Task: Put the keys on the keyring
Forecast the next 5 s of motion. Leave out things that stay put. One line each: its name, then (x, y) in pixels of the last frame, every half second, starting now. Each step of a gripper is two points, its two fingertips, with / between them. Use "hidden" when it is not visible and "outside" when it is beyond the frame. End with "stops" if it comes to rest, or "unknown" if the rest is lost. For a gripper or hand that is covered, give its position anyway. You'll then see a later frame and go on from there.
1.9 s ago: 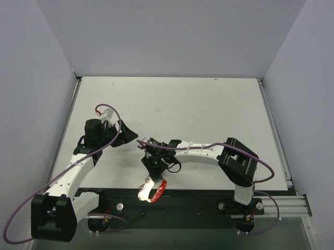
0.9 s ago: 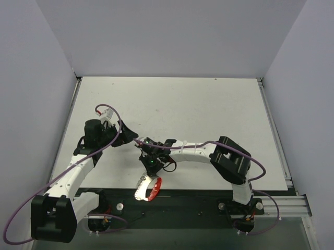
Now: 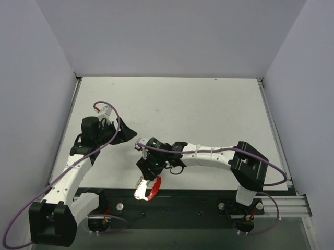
metal keyring holder with red handle: (148, 186) (148, 185) (147, 184) (146, 177) (151, 172) (154, 170) (153, 168) (152, 165) stops
robot's right gripper: (147, 177)/(151, 170) (145, 178)/(148, 174) (143, 174)/(146, 171) (144, 165)/(144, 165) (154, 159)/(154, 159) (152, 160)/(155, 156) (151, 158)/(154, 156) (153, 154)/(153, 154) (154, 145)/(154, 144) (148, 161)/(152, 157) (146, 158)/(152, 153)

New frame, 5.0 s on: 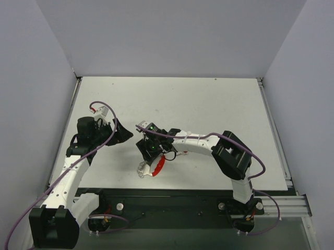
robot's left gripper: (120, 137)/(132, 134) (120, 137)/(132, 134) (120, 137)/(132, 134) (120, 137)/(132, 134) (119, 137)/(131, 134) (110, 137)/(121, 131) (112, 137)/(122, 132) (112, 136)/(122, 131) stops
robot's right gripper: (146, 158)/(152, 153) (143, 151)/(148, 147) (148, 152)/(151, 149) (148, 152)/(152, 147) (145, 159)/(150, 151) (140, 174)/(142, 167) (138, 171)/(139, 168) (139, 165)/(139, 165) (140, 156)/(142, 151) (144, 177)/(146, 171) (142, 179)/(147, 166)

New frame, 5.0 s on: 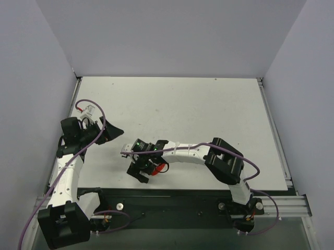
metal keyring holder with red handle: (152, 166) hidden (146, 163) (145, 163) (143, 162) (153, 157) (141, 149) (156, 143) (168, 142) (160, 143) (156, 146)
robot's left gripper: (113, 135)/(123, 131) (113, 135)/(123, 131) (113, 134)/(123, 131) (113, 134)/(123, 131) (111, 136)/(122, 132) (111, 136)/(122, 132) (129, 130)/(138, 132) (143, 127)/(147, 132) (153, 128)/(155, 132) (158, 129)/(158, 129) (157, 129)/(157, 129)
robot's right gripper: (142, 180)/(147, 166) (144, 173)/(145, 170) (146, 162)/(146, 162) (138, 170)/(141, 162) (131, 170)/(133, 165) (140, 162)/(140, 162) (147, 139)/(147, 139) (156, 131)/(156, 131) (158, 127)/(158, 127) (159, 127)/(159, 127) (166, 126)/(175, 117)

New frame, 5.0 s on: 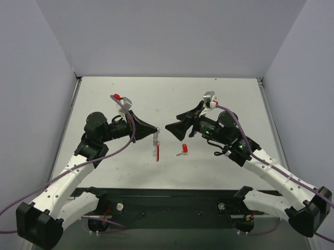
metal keyring holder with red handle: (157, 146) (152, 155) (159, 151) (162, 144) (163, 148) (164, 151) (167, 153) (169, 155) (170, 150) (164, 142) (153, 133)
robot's left gripper: (157, 129)/(157, 129) (154, 134)/(154, 134) (158, 133)/(158, 133) (158, 134)/(158, 134) (157, 135)/(158, 138) (156, 133)/(159, 145) (162, 136)/(163, 146) (165, 143)/(165, 143) (163, 143)/(163, 143) (162, 138)/(162, 138) (144, 125)/(144, 125)
robot's right gripper: (166, 126)/(175, 117) (163, 137)/(165, 129) (160, 138)/(160, 133) (159, 134)/(159, 134) (161, 137)/(161, 137) (164, 141)/(164, 141) (165, 143)/(165, 143) (165, 143)/(165, 143) (177, 131)/(184, 117) (186, 124)/(199, 120) (183, 149)/(195, 146)

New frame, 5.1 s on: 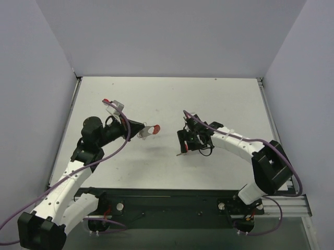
metal keyring holder with red handle: (149, 131) (149, 131) (149, 132) (149, 132) (149, 133) (148, 133) (148, 133) (148, 135) (150, 137) (155, 141) (153, 141)
key with red tag: (183, 151) (183, 151) (183, 151) (183, 151) (182, 151) (181, 151) (181, 150) (182, 147) (176, 140) (171, 148) (174, 143)
robot's left gripper: (144, 125)/(144, 125) (143, 125)/(143, 125) (143, 125)/(143, 125) (143, 126)/(143, 126) (143, 126)/(143, 126) (142, 127)/(142, 127) (142, 127)/(142, 127) (142, 128)/(142, 128) (144, 130)/(144, 130) (147, 134)/(147, 134) (146, 134)/(146, 134)
robot's right gripper: (183, 151)/(194, 148) (185, 152)/(190, 150) (185, 150)/(187, 149) (186, 152)/(189, 151) (185, 152)/(185, 152) (182, 152)/(186, 151) (183, 154)/(184, 154) (186, 150)/(186, 150) (179, 142)/(179, 142) (174, 148)/(174, 148) (177, 145)/(177, 145)

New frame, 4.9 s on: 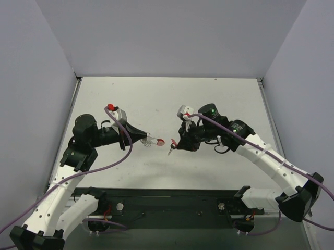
key with red tag: (173, 146) (187, 121) (187, 132) (184, 149) (183, 156) (182, 158) (181, 158) (180, 156) (180, 153) (182, 160) (182, 161)
robot's right gripper: (176, 146)/(176, 146) (190, 123)/(190, 123) (196, 124)/(196, 124) (187, 142)/(188, 141) (181, 150)/(190, 145) (181, 153)/(188, 150) (180, 156)/(184, 154) (181, 153)/(181, 153) (179, 138)/(179, 138) (182, 155)/(182, 155) (179, 153)/(184, 151)

